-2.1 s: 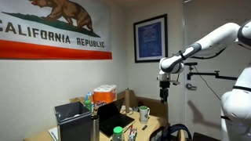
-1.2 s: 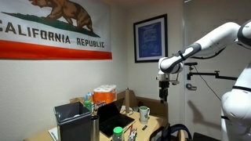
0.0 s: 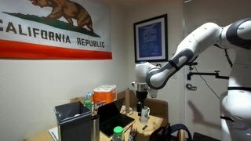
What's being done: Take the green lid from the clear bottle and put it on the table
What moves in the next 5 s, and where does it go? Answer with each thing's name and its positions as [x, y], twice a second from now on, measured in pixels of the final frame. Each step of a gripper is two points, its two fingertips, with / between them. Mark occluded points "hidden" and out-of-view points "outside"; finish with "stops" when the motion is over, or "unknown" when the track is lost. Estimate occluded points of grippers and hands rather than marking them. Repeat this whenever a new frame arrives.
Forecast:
gripper: [142, 108]/[140, 115] [136, 112]/[132, 119] [136, 112]/[132, 119] [135, 111]/[131, 118] [129, 113]/[124, 120] [123, 120]/[118, 128] [119, 123]/[114, 132] [119, 126]/[114, 135] [119, 128]/[115, 136] [119, 129]/[115, 135] [116, 125]/[113, 131]

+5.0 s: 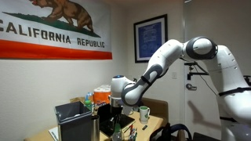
green lid: [116, 127] [114, 123] [118, 122] [122, 121] [126, 123] [127, 133] [128, 138] stops
gripper: [116, 125]/[113, 131] [114, 121]/[110, 127] [115, 115]/[111, 119] [121, 114]/[117, 118] [127, 121]/[123, 125] [129, 131]/[125, 136] [129, 137]/outside [129, 131]/[123, 138] [127, 119]/[121, 125] [126, 110]/[119, 116] [123, 110]/[116, 117]

